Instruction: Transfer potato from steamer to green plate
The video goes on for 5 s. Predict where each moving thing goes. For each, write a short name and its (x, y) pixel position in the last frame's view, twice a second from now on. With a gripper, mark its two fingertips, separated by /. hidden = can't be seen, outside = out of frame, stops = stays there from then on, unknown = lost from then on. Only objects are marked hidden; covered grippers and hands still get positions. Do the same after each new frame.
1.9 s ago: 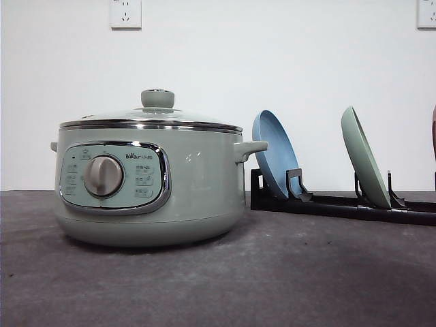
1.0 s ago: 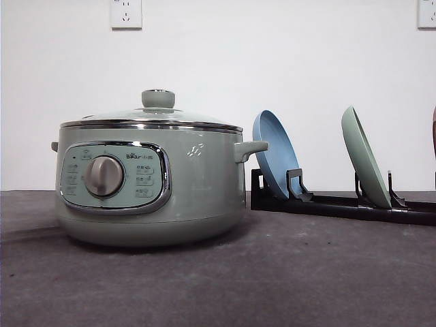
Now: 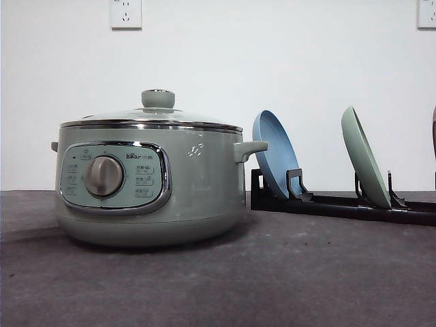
green plate: (366, 158) (366, 158) (366, 158) (366, 158) (366, 158) (368, 137) (373, 86) (378, 52) (381, 103) (384, 153) (377, 218)
right gripper: outside outside (326, 14)/(379, 45) (327, 66)/(375, 90) (332, 112)/(366, 124) (339, 114)/(356, 118) outside outside outside (371, 141)/(376, 133) (358, 221)/(363, 211)

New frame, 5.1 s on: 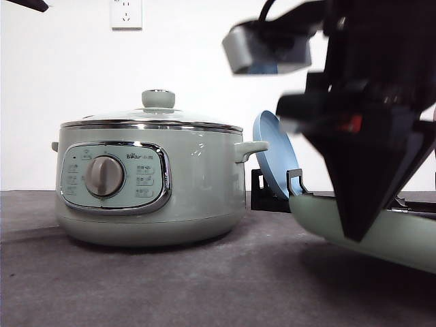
green plate: (375, 232) (364, 270) stops
left gripper: (46, 10)/(87, 0) (46, 10)/(87, 0) (46, 10)/(87, 0) (44, 12)/(85, 0) (42, 14)/(83, 0) (52, 5)/(94, 0) (96, 34)/(144, 13) (116, 59)/(163, 40) (130, 83)/(172, 73) (144, 106)/(181, 105) (146, 107)/(174, 107)
right gripper: (354, 240)/(360, 231) (327, 258)/(346, 244) (263, 89)/(324, 116) (333, 11)/(397, 31) outside outside outside outside outside outside outside

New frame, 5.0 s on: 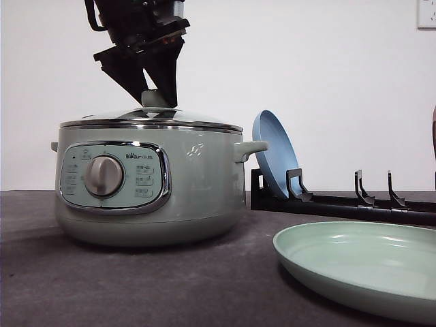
glass steamer lid: (152, 116) (151, 112) (142, 52) (87, 55) (41, 57) (35, 58) stops
left gripper: (146, 107)/(174, 107) (144, 102)/(172, 101) (129, 30)/(163, 30) (64, 34)/(98, 36) (9, 38)/(43, 42) (0, 38)/(35, 42) stops
right gripper: outside outside outside outside outside outside (196, 16)/(244, 58) (131, 95)/(181, 115) (137, 150)/(176, 155) (144, 174)/(164, 176) (151, 142)/(172, 142)

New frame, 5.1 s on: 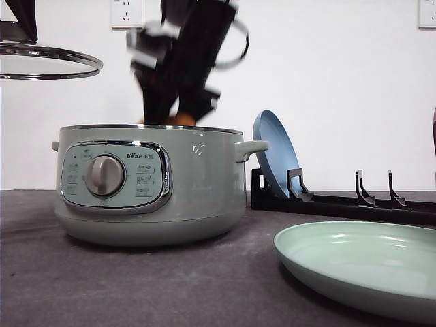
glass steamer lid: (35, 58) (35, 58) (35, 58) (35, 58) (35, 58) (35, 58) (36, 58) (47, 57) (77, 53) (103, 66) (127, 84)
orange-brown potato: (168, 130) (219, 20) (358, 20) (394, 169) (393, 221) (394, 247) stops
left gripper: (0, 38)/(35, 42) (0, 38)/(35, 42) (0, 38)/(35, 42) (0, 38)/(34, 42) (0, 38)/(34, 42) (0, 38)/(34, 42) (0, 38)/(35, 42) (15, 37)/(50, 40) (58, 30)/(92, 32) (89, 43)/(123, 45) (115, 63)/(150, 65)
right gripper: (152, 137)/(173, 136) (200, 27)/(223, 30) (333, 25)/(354, 24) (369, 184)/(388, 174) (364, 230)/(385, 221) (369, 257)/(392, 244) (360, 162)/(415, 169) (356, 10)/(420, 47) outside outside outside

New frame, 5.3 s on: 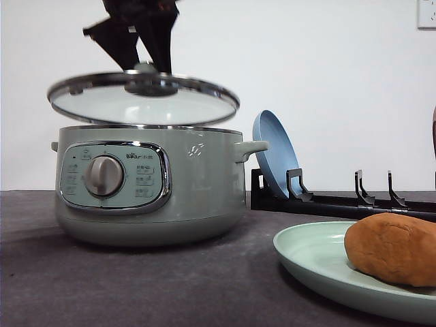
glass steamer lid: (144, 97) (145, 106) (148, 111) (151, 113) stops
left gripper: (133, 76)/(168, 79) (137, 92)/(170, 95) (141, 99)/(173, 102) (144, 103)/(174, 104) (145, 105)/(174, 106) (146, 107)/(175, 108) (146, 107)/(175, 107) (145, 107)/(174, 107) (144, 106)/(172, 106) (143, 105)/(176, 104) (140, 80)/(181, 70)

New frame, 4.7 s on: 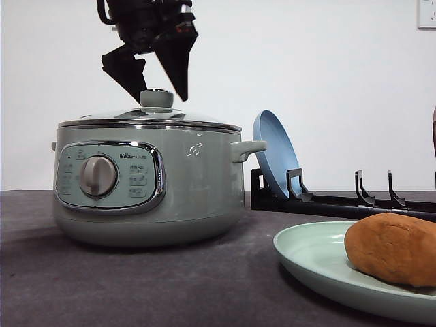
left gripper: (144, 105)/(185, 101) (136, 59)/(177, 43) outside outside outside outside outside outside outside outside outside

